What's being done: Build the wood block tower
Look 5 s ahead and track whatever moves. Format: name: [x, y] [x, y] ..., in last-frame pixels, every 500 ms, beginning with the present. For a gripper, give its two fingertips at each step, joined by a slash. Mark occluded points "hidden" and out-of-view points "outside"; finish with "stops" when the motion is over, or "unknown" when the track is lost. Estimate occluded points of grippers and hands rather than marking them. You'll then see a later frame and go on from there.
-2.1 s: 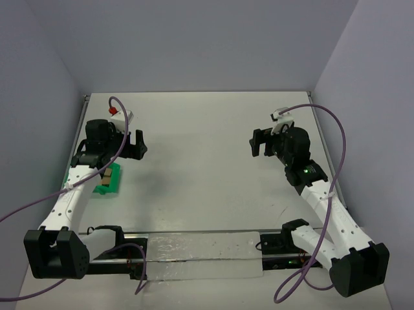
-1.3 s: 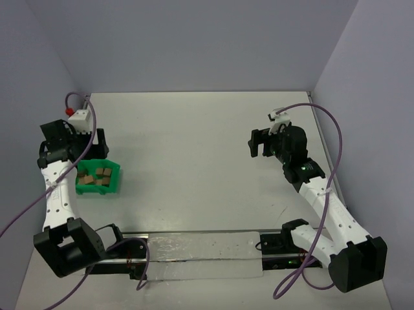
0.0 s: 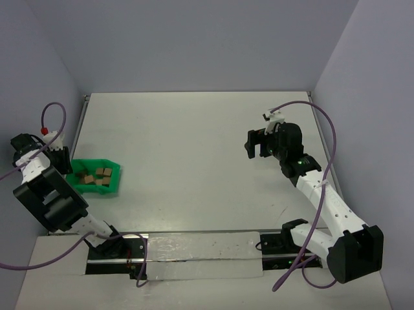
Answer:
green plastic bin: [92, 176] [92, 176] [103, 157] [148, 151] [166, 151] [173, 148] [180, 148] [188, 149] [194, 153] [192, 152] [177, 143]
plain wooden cube: [107, 172] [107, 172] [118, 154] [162, 153] hidden hidden hidden hidden hidden hidden hidden
lettered wooden cube: [82, 174] [82, 174] [92, 153] [146, 146] hidden hidden hidden [187, 157] [192, 162] [193, 165] hidden
plain wooden cube: [99, 172] [99, 172] [110, 153] [156, 150] hidden hidden hidden hidden hidden hidden hidden
plain wooden cube: [89, 180] [89, 180] [101, 161] [144, 155] hidden hidden hidden hidden hidden hidden hidden
lettered oblong wooden block: [82, 181] [82, 181] [92, 161] [137, 151] hidden hidden hidden hidden hidden [198, 168] hidden
lettered wooden cube: [106, 181] [106, 181] [117, 164] [159, 164] [176, 167] [182, 166] hidden hidden hidden hidden hidden
plain wooden cube: [99, 182] [99, 182] [109, 164] [152, 161] hidden hidden hidden hidden hidden hidden hidden
long thin wooden block: [94, 183] [94, 183] [105, 165] [148, 160] hidden hidden hidden hidden hidden [234, 208] [241, 217]
robot's left gripper: [64, 172]/[73, 171] [74, 171]/[76, 171] [76, 159]/[77, 159] [137, 132]/[138, 133] [157, 140]/[157, 141] [165, 132]/[166, 133] [179, 132]/[179, 132] [189, 135]/[190, 136] [198, 142]/[198, 142] [199, 142]/[199, 142] [188, 134]/[188, 134]
robot's right gripper: [246, 145]/[266, 139] [245, 145]/[266, 139] [245, 144]/[266, 138] [246, 146]/[266, 140] [243, 155]/[263, 149] [239, 159]/[258, 154] [235, 165]/[252, 163] [238, 164]/[255, 163] [252, 158]/[268, 161] stops

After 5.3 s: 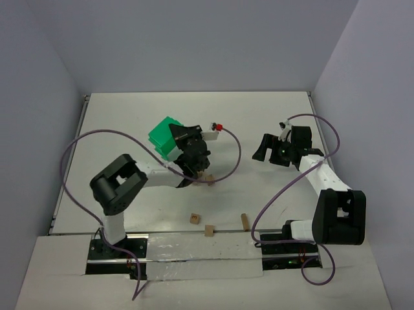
green plastic bin: [169, 139] [139, 157] [109, 175] [91, 186] [90, 186] stops
robot's left gripper: [170, 124]/[171, 124] [114, 128]/[115, 128] [80, 169]/[81, 170] [69, 175]/[70, 175] [69, 176]/[70, 177] [62, 173]/[71, 174] [75, 120]/[89, 126] [148, 154]/[156, 162] [155, 152]/[162, 158] [155, 150]/[163, 157] [150, 147]/[163, 156]
robot's right gripper: [253, 157]/[270, 161] [250, 158]/[266, 161] [248, 159]/[263, 162] [247, 160]/[262, 162] [247, 160]/[261, 162] [246, 160]/[261, 162] [243, 166]/[259, 160] [234, 178]/[247, 166] [241, 190]/[252, 178] [228, 182]/[240, 170] [207, 181]/[222, 172]

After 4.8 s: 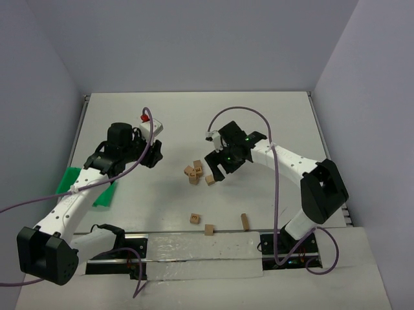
plain wooden cube: [210, 180] [210, 180] [213, 175] [217, 167] stops
robot's left gripper: [153, 149]/[162, 156] [146, 145]/[163, 155] [143, 144]/[161, 154] [142, 144]/[160, 153] [140, 144]/[159, 153] [143, 144]/[162, 155] [144, 139]/[158, 150] [145, 140]/[158, 150] [139, 141]/[153, 149] [136, 141]/[151, 148] [135, 141]/[150, 147]
robot's right gripper: [215, 180]/[229, 169] [205, 180]/[218, 173] [207, 177]/[213, 174] [213, 164]/[219, 162] [209, 165]/[222, 162] [205, 161]/[223, 155] [202, 165]/[208, 149] [197, 174]/[195, 156] [195, 179]/[191, 161] [192, 183]/[188, 169] [194, 183]/[192, 175]

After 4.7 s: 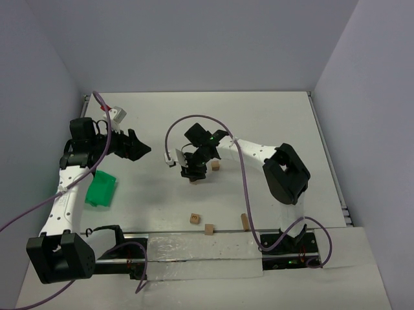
lettered wooden cube: [193, 175] hidden [230, 160] [230, 163] [226, 164] [223, 164] stops
robot's right gripper: [191, 182]/[188, 171] [195, 182]/[193, 175] [227, 157]/[227, 150] [230, 166]/[230, 160] [227, 166]/[226, 159] [224, 167]/[223, 160] [223, 167]/[222, 160] stops

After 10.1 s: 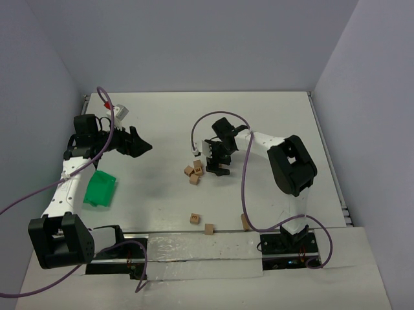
lettered oblong wooden block: [198, 168] [198, 168] [198, 168] [198, 168] [198, 168] [198, 168] [198, 168] [198, 168] hidden hidden [182, 150]
robot's left gripper: [138, 139]/[152, 146] [138, 139]/[151, 145] [138, 139]/[151, 145] [137, 138]/[151, 145] [136, 138]/[149, 144] [134, 137]/[147, 142] [132, 136]/[145, 142] [130, 136]/[144, 142] [130, 137]/[143, 142] [128, 137]/[141, 142] [127, 139]/[140, 145]
robot's right gripper: [218, 176]/[216, 158] [218, 175]/[216, 157] [219, 171]/[217, 152] [208, 149]/[208, 131] [201, 162]/[198, 142] [199, 170]/[194, 151] [199, 175]/[195, 157] [200, 179]/[195, 161] [200, 178]/[196, 164] [198, 177]/[196, 164] [188, 164]/[189, 150]

